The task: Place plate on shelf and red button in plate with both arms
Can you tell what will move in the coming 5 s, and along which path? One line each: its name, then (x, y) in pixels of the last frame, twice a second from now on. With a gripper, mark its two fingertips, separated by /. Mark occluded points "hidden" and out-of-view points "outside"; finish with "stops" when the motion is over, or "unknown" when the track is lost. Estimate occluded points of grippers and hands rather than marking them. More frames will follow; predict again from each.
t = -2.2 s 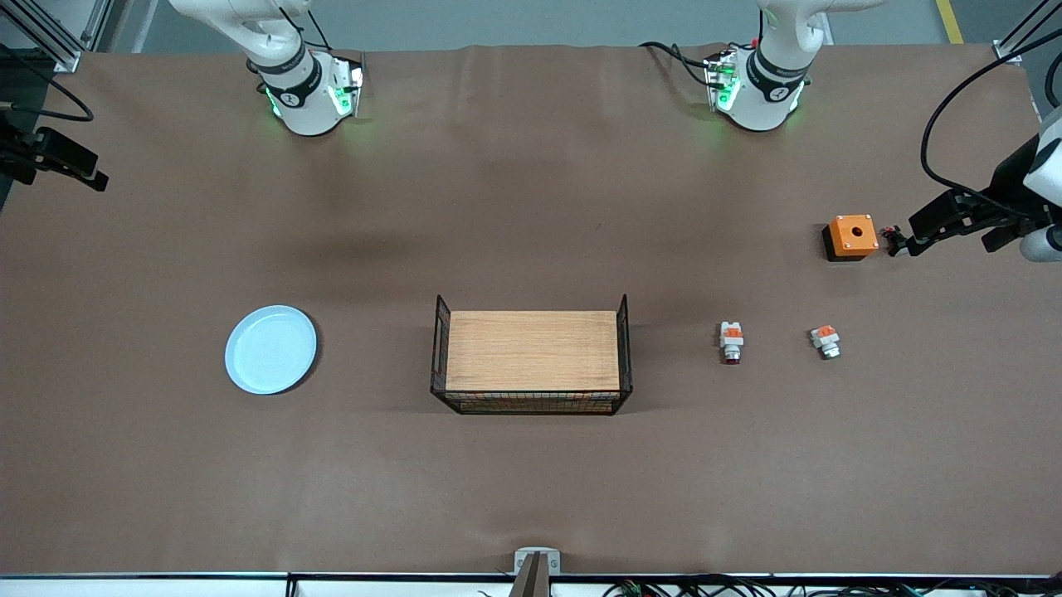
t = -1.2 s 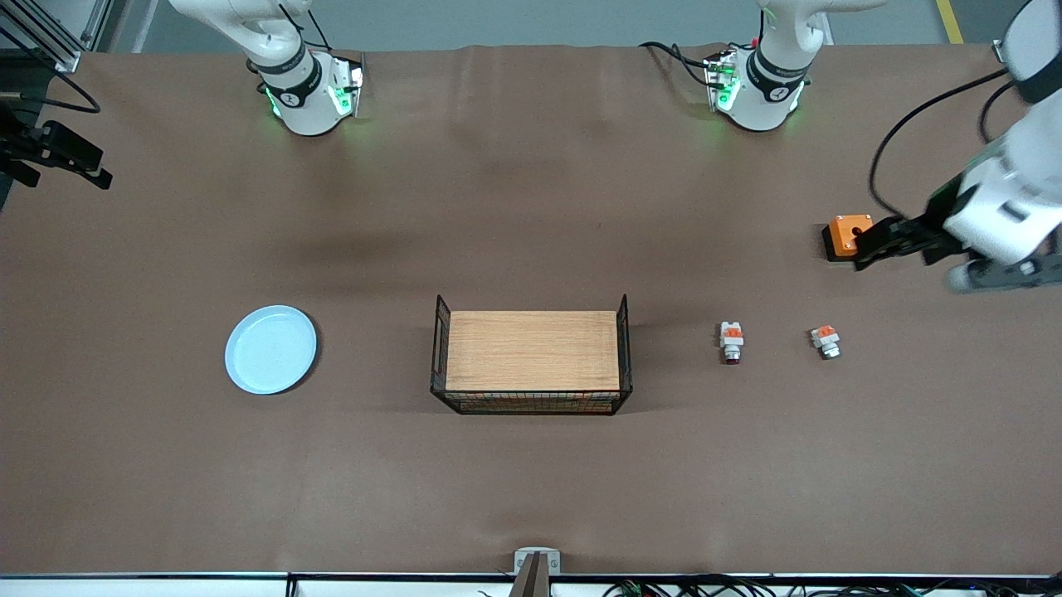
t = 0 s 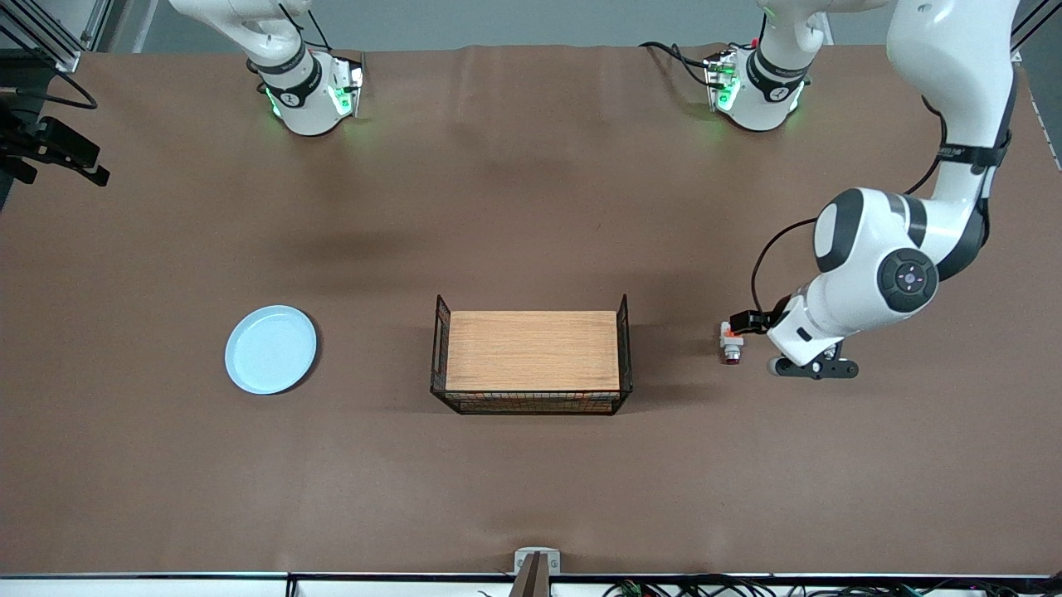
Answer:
red push button: (730, 342) (730, 342) (730, 342) (730, 342) (730, 342) (740, 345) (776, 344) (792, 326) (751, 296) (712, 272) (696, 262)
robot's left gripper: (738, 330)/(785, 332) (717, 342)/(760, 344) (711, 344)/(753, 346) (708, 339)/(749, 341) (717, 340)/(737, 342) (722, 346)/(741, 347) (764, 341)/(786, 341) (780, 325)/(804, 321) (734, 297)/(757, 289) (699, 280)/(720, 268) (679, 272)/(697, 257)
robot's right gripper: (37, 178)/(104, 180) (39, 176)/(106, 178) (41, 175)/(108, 177) (43, 175)/(110, 177) (42, 175)/(109, 177) (42, 174)/(110, 176) (43, 173)/(110, 175) (31, 169)/(100, 171) (35, 173)/(104, 175) (75, 226)/(137, 229) (106, 288)/(160, 292)

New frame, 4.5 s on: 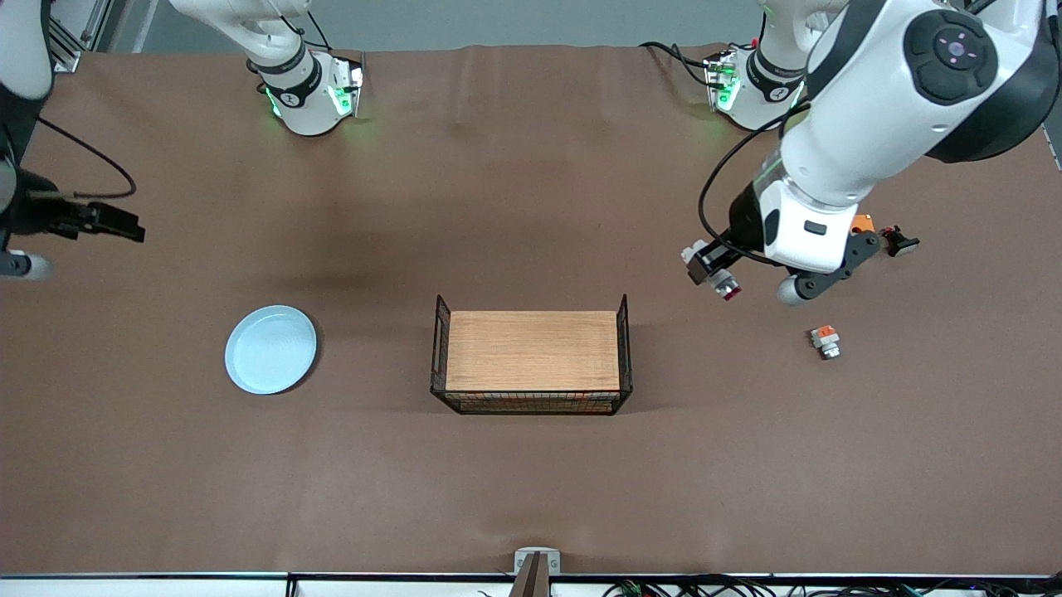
light blue plate: (270, 350) (270, 350) (270, 350) (270, 350) (270, 350) (270, 350) (270, 351) (246, 337) (225, 315) (257, 290) (337, 293)
robot's left gripper: (696, 279)/(717, 266) (679, 272)/(697, 257) (679, 273)/(697, 257) (679, 273)/(697, 257) (679, 273)/(697, 258) (678, 274)/(697, 258) (678, 274)/(697, 259) (681, 276)/(699, 260) stops
robot's right gripper: (78, 231)/(139, 234) (110, 292)/(163, 297) (171, 321)/(215, 328) (198, 336)/(239, 342) (206, 341)/(246, 344) (216, 343)/(245, 345) (230, 346)/(232, 346) (204, 337)/(205, 337) (167, 290)/(168, 290) (206, 245)/(207, 246) (310, 232)/(311, 234)

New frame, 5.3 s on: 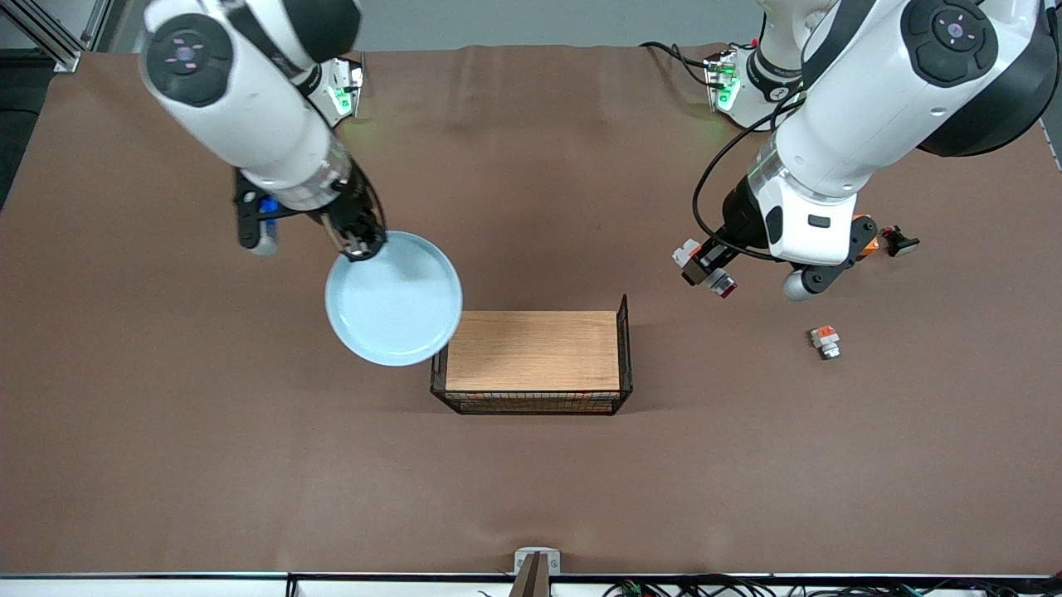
light blue plate: (393, 298) (459, 319) (494, 329) (512, 330) (522, 332) (527, 334) stops
red push button: (705, 269) (703, 267) (694, 269) (653, 282) (636, 292) (637, 299) (637, 303) (637, 303) (630, 309) (592, 321) (546, 327)
robot's left gripper: (688, 279)/(706, 263) (689, 279)/(706, 263) (682, 278)/(699, 261) (634, 292)/(647, 273) (623, 305)/(635, 285) (626, 315)/(637, 295) (626, 317)/(637, 297) (626, 317)/(638, 297) (621, 324)/(631, 303) (584, 339)/(589, 316) (537, 343)/(542, 321)
robot's right gripper: (378, 238)/(379, 239) (465, 259)/(465, 260) (503, 271)/(503, 273) (520, 271)/(520, 273) (529, 280)/(529, 281) (535, 282)/(535, 283) (533, 288)/(532, 293) (533, 278)/(528, 307) (516, 271)/(513, 319) (444, 245)/(466, 294) (329, 245)/(375, 283)

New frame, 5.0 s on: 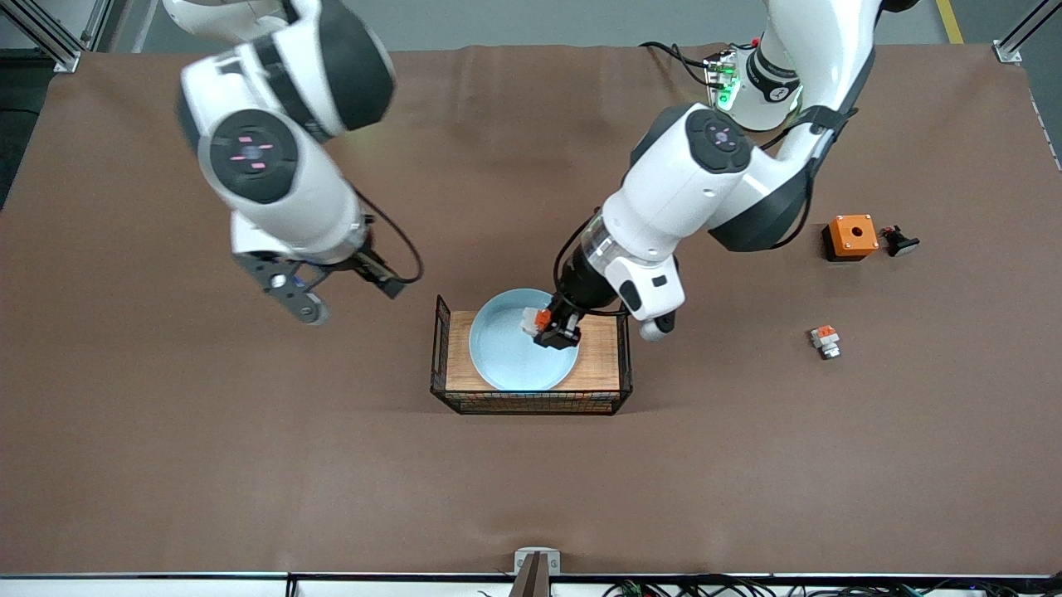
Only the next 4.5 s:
red push button: (548, 327) (529, 325) (531, 338) (527, 338) (524, 340) stops
robot's left gripper: (540, 342)/(546, 320) (518, 339)/(523, 318) (524, 353)/(528, 333) (518, 352)/(523, 332) (522, 370)/(532, 327) (573, 368)/(590, 320) (751, 306)/(801, 274) (915, 281)/(976, 267) (968, 265)/(1032, 257) (957, 262)/(1024, 255)
robot's right gripper: (342, 244)/(387, 284) (208, 256)/(266, 279) (93, 253)/(157, 262) (72, 268)/(138, 272) (61, 269)/(127, 272) (56, 269)/(123, 272) (50, 226)/(118, 229) (29, 205)/(100, 207) stops

